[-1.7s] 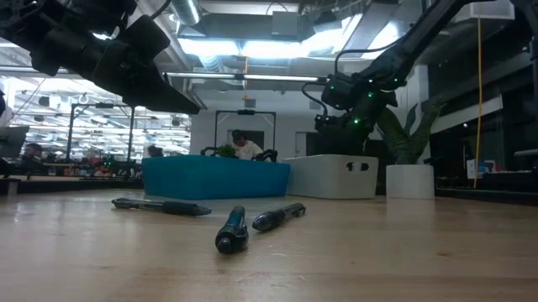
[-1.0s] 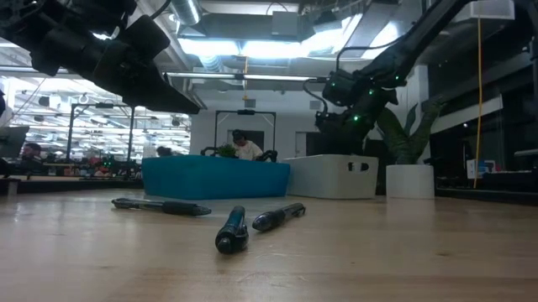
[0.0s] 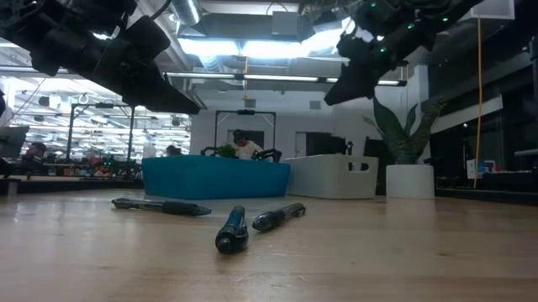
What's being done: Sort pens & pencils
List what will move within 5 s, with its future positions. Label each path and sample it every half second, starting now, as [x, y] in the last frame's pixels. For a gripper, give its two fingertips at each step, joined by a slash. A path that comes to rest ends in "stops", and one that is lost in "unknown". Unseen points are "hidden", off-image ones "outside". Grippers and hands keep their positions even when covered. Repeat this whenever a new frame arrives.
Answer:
black retractable pen: [234, 228] [234, 228] [234, 228] [234, 228] [234, 228] [234, 228] [234, 228] [234, 228] [234, 228] [234, 228] [210, 227]
robot's right gripper: [326, 106]/[328, 109] [339, 92]/[339, 96] [351, 91]/[349, 95] [357, 85]/[352, 91] [338, 94]/[332, 99] [311, 100]/[304, 106] [308, 113]/[298, 119] [312, 129]/[302, 132] [313, 148]/[301, 150] [306, 181]/[294, 180] [297, 210]/[284, 208]

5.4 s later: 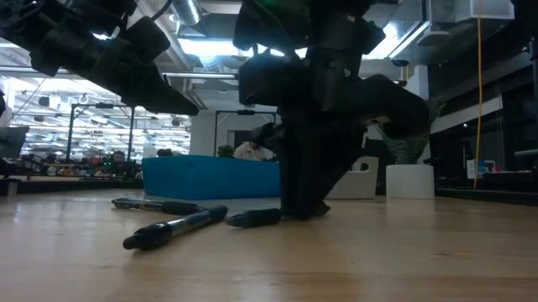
black retractable pen: [279, 215] [277, 213] [279, 183] [284, 135] [288, 86] [306, 68] [333, 70] [354, 73] [351, 82] [340, 104] [323, 127]
black retractable pen: [179, 226] [148, 222] [135, 220] stops
robot's left gripper: [198, 112]/[196, 110] [198, 112]/[196, 110] [198, 112]/[196, 110] [198, 112]/[196, 110] [197, 113]/[196, 112] [196, 116]/[194, 114] [196, 115]/[194, 114] [197, 114]/[195, 113] [206, 101]/[206, 100] [203, 105]/[205, 105] [206, 107]/[207, 106]
robot's right gripper: [306, 234]/[294, 231] [303, 234]/[300, 234] [304, 228]/[301, 228] [300, 167]/[298, 167] [296, 96]/[294, 97] [313, 86]/[311, 86] [343, 68]/[342, 68] [359, 87]/[358, 87] [351, 91]/[351, 92] [341, 112]/[342, 112] [323, 134]/[323, 134]

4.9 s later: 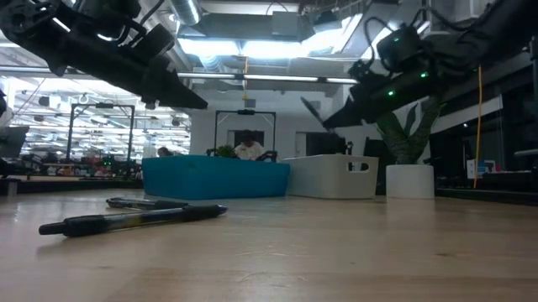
black retractable pen: [323, 122] [324, 143] hidden hidden hidden hidden hidden hidden hidden hidden hidden
robot's left gripper: [206, 107]/[207, 106] [206, 108]/[207, 108] [207, 108]/[207, 107] [206, 108]/[207, 108] [205, 110]/[206, 110] [207, 106]/[205, 105] [198, 110]/[196, 110] [179, 104]/[175, 102] [177, 111]/[172, 110] [173, 145]/[168, 144] [150, 153]/[145, 151]
robot's right gripper: [324, 129]/[324, 129] [326, 150]/[326, 150] [330, 177]/[331, 177] [333, 179]/[333, 179] [330, 177]/[332, 178] [319, 155]/[320, 157] [287, 98]/[285, 104] [289, 68]/[286, 74] [301, 70]/[298, 76] [326, 43]/[321, 50] [348, 57]/[342, 62]

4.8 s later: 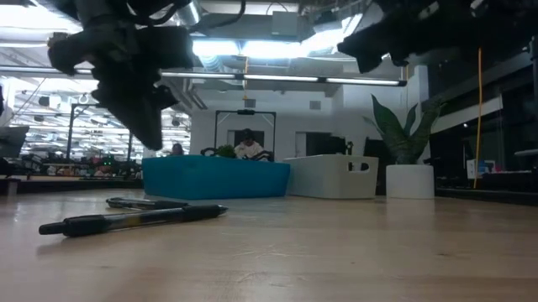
black retractable pen: [152, 205] [152, 205] [149, 205] [142, 205] [139, 205] [144, 198] [154, 163] [178, 91] [201, 65] [220, 60] [243, 74]
robot's left gripper: [161, 149]/[156, 147] [142, 176]/[135, 175] [145, 201]/[138, 202] [126, 226]/[118, 228] [131, 224]/[129, 225] [148, 199]/[146, 200] [145, 174]/[143, 175] [174, 103]/[173, 102] [203, 72]/[202, 71] [220, 66]/[220, 65] [244, 79]/[243, 78]
robot's right gripper: [344, 47]/[338, 52] [348, 56]/[343, 62] [350, 61]/[344, 67] [351, 62]/[344, 68] [353, 69]/[347, 75] [354, 71]/[348, 77] [356, 74]/[349, 79] [362, 90]/[356, 95] [360, 69]/[353, 74] [346, 68]/[341, 73] [330, 79]/[327, 83]

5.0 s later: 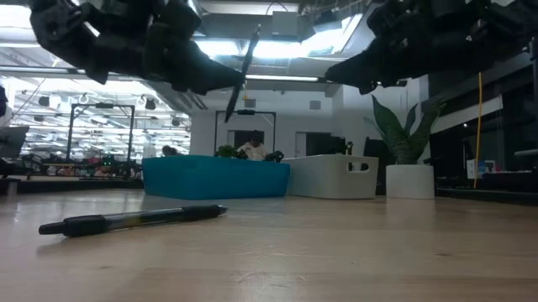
black retractable pen: [243, 74] [275, 82] [285, 83] [287, 85] [289, 85] [302, 83] [320, 78] [340, 84] [341, 105] [339, 117] [337, 124]
robot's left gripper: [244, 79]/[243, 78] [275, 88]/[275, 87] [288, 90]/[287, 90] [289, 90]/[288, 89] [289, 90]/[288, 89] [271, 87]/[270, 85] [247, 93]/[245, 92] stops
robot's right gripper: [330, 79]/[327, 83] [313, 75]/[309, 80] [294, 68]/[290, 74] [288, 73]/[287, 74] [288, 74]/[287, 75] [289, 76]/[288, 77] [319, 67]/[319, 68] [341, 74]/[341, 74] [338, 99]/[339, 99] [335, 115]/[336, 115] [333, 118]/[334, 118]

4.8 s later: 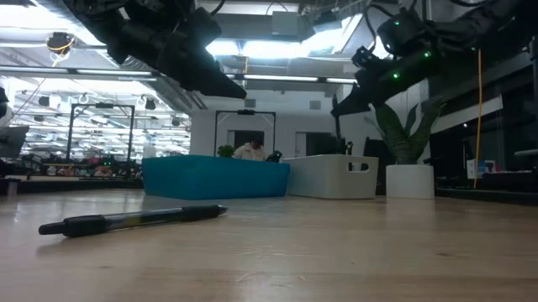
robot's left gripper: [246, 95]/[244, 94] [245, 96]/[244, 95] [244, 98]/[243, 96] [242, 102]/[240, 101] [242, 102]/[240, 101] [247, 92]/[245, 91] [234, 77]/[232, 75] [224, 53]/[222, 50] [192, 37]/[190, 34] [185, 29]/[185, 29] [168, 35]/[166, 32]
robot's right gripper: [332, 118]/[333, 118] [331, 136]/[331, 136] [321, 159]/[322, 159] [324, 166]/[325, 167] [323, 165]/[325, 168] [310, 155]/[312, 160] [316, 105]/[314, 111] [364, 58]/[358, 65] [386, 41]/[377, 50] [404, 22]/[392, 33] [431, 15]/[414, 29]

